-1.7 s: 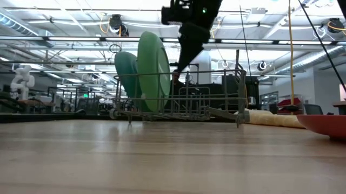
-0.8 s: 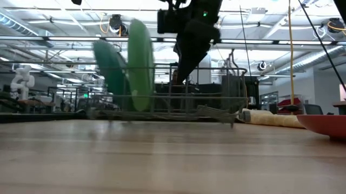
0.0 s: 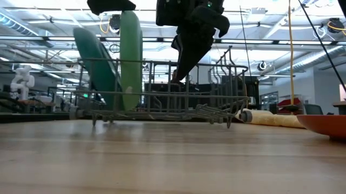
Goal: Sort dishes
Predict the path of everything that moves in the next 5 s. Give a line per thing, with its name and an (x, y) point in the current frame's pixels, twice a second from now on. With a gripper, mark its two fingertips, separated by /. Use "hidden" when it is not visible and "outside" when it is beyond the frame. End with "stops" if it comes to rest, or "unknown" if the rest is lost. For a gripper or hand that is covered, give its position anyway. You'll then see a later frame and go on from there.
teal plate: (100, 70) (102, 70) (99, 68) (98, 68) (97, 69) (97, 69) (98, 70) (99, 71) (100, 71) (97, 70) (91, 68)
light green plate: (131, 60) (130, 59) (132, 57) (131, 57) (132, 49) (133, 40) (132, 41) (130, 45) (128, 48) (127, 59) (122, 57)
robot's left gripper: (136, 9)/outside (129, 6)/outside outside (119, 16)/outside (132, 25)/(139, 14) (134, 14)/(135, 13) outside (127, 15)/(128, 14) (127, 22)/(127, 21) (124, 26)/(128, 17) (121, 6)/outside

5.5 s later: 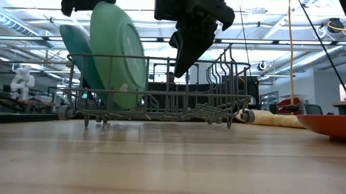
light green plate: (118, 56) (115, 57) (126, 65) (127, 65) (128, 65) (123, 66) (110, 71) stops
robot's left gripper: (113, 8)/(116, 0) (110, 9)/outside (108, 11)/outside outside outside (126, 22)/(127, 21) (100, 33)/(100, 32) (111, 1)/outside outside outside outside
robot's right gripper: (174, 77)/(174, 77) (174, 77)/(174, 77) (174, 77)/(174, 77) (174, 77)/(174, 77) (174, 77)/(174, 77) (174, 77)/(174, 77) (174, 77)/(174, 77) (174, 77)/(174, 77) (170, 74)/(167, 73) (155, 46)/(152, 43) outside

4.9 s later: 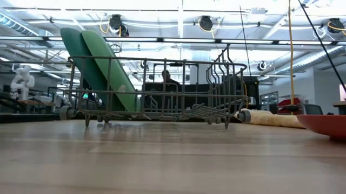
robot's left gripper: outside outside outside outside outside outside outside outside outside (43, 144)/(6, 160) (60, 79)/(27, 73)
robot's right gripper: outside (17, 34)/(16, 20) outside outside outside outside outside outside (61, 110)/(54, 98) (113, 112)/(108, 103) (142, 94)/(124, 78)

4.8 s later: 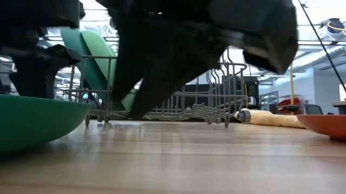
dark green plate: (19, 122) (19, 122) (19, 122) (35, 105) (99, 16) (132, 1) (137, 1) (137, 1) (139, 2) (142, 5) (145, 18)
robot's left gripper: (50, 126)/(14, 135) (66, 17)/outside outside outside outside outside outside outside outside outside outside
robot's right gripper: (128, 115)/(115, 99) (63, 62)/(47, 40) (15, 138)/(6, 112) outside outside outside outside outside outside outside outside

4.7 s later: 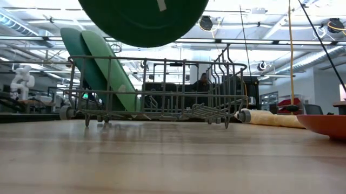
dark green plate: (143, 6) (146, 25) (148, 44) (147, 58) (144, 64) (143, 65) (143, 64) (136, 56) (115, 72) (118, 72) (120, 72)
robot's left gripper: outside outside (160, 1)/(161, 0) (153, 17)/(154, 16) (149, 30)/(150, 29) (150, 29)/(155, 21) (148, 31)/(161, 9) (133, 10)/outside outside outside outside

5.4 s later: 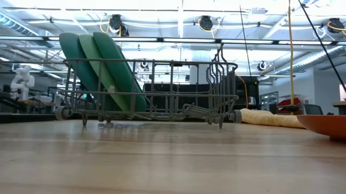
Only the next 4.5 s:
orange plate: (336, 126) (336, 126) (336, 126) (332, 118) (329, 110) (315, 126) stops

